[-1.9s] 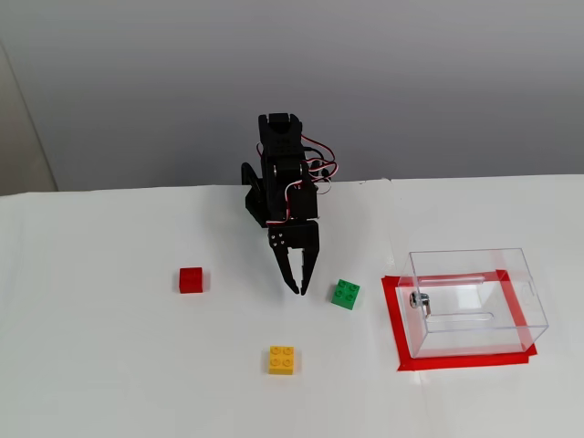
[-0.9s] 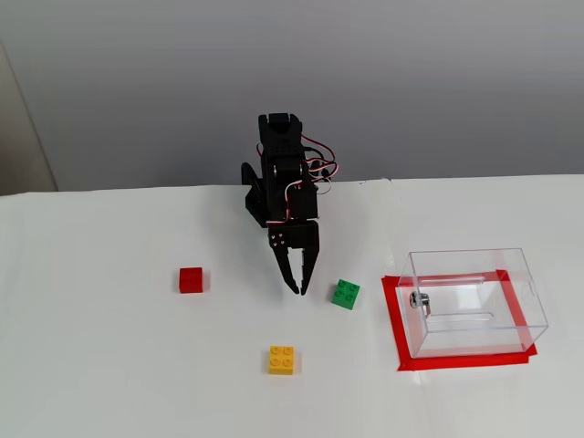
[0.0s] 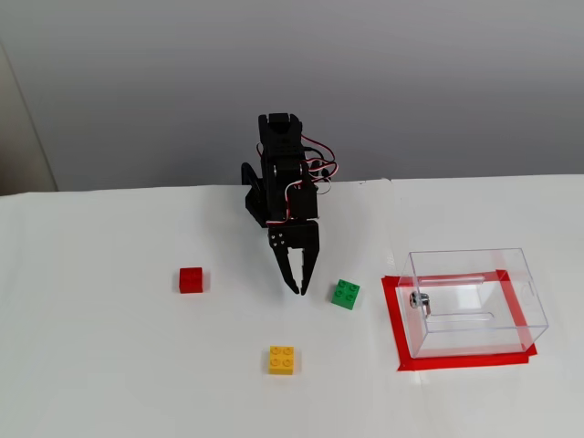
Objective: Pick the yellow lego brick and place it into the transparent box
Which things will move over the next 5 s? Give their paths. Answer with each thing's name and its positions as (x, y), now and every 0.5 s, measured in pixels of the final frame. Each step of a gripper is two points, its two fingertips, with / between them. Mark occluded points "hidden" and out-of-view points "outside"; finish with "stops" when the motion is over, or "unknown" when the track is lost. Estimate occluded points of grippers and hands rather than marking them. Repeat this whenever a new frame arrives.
black robot gripper: (297, 293)/(303, 294) (297, 292)/(303, 293) (294, 287)/(300, 288) (257, 277)/(293, 279) (237, 278)/(292, 285) (245, 301)/(303, 305) (252, 324)/(308, 325) (249, 340)/(306, 341) (247, 352)/(303, 353) (247, 360)/(302, 361) (247, 361)/(302, 361)

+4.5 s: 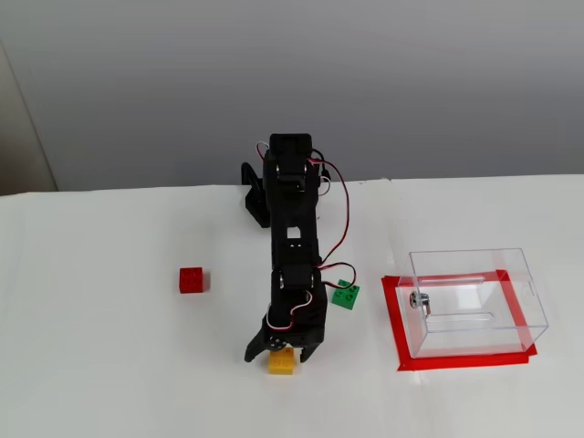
yellow lego brick: (281, 360) (281, 360) (283, 360) (287, 361) (291, 361) (296, 349) (314, 317) (353, 286) (420, 262) (469, 249) (486, 261)
black robot gripper: (247, 360)/(302, 361) (247, 361)/(302, 361) (266, 363)/(302, 361) (272, 363)/(302, 361) (275, 363)/(306, 360) (280, 351)/(312, 348) (296, 320)/(330, 314) (335, 292)/(367, 279) (405, 271)/(429, 250) (459, 262)/(474, 238) (476, 273)/(489, 249)

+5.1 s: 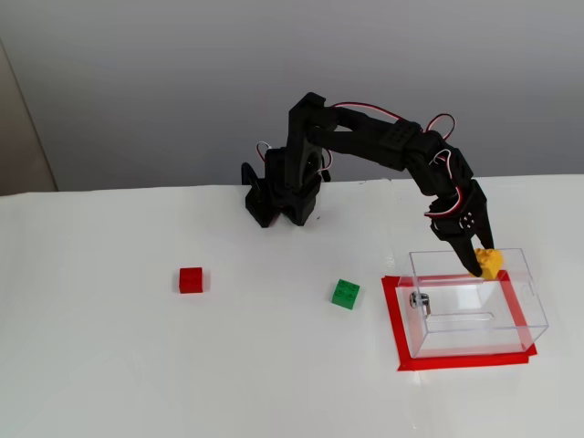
yellow lego brick: (488, 264) (488, 264) (465, 305) stops
black robot gripper: (479, 276)/(491, 252) (479, 276)/(491, 252) (474, 282)/(491, 254) (474, 282)/(491, 254) (458, 279)/(474, 255) (418, 269)/(431, 257) (358, 264)/(371, 259) (322, 274)/(328, 275) (302, 279)/(308, 281) (298, 288)/(303, 289) (299, 291)/(304, 292)

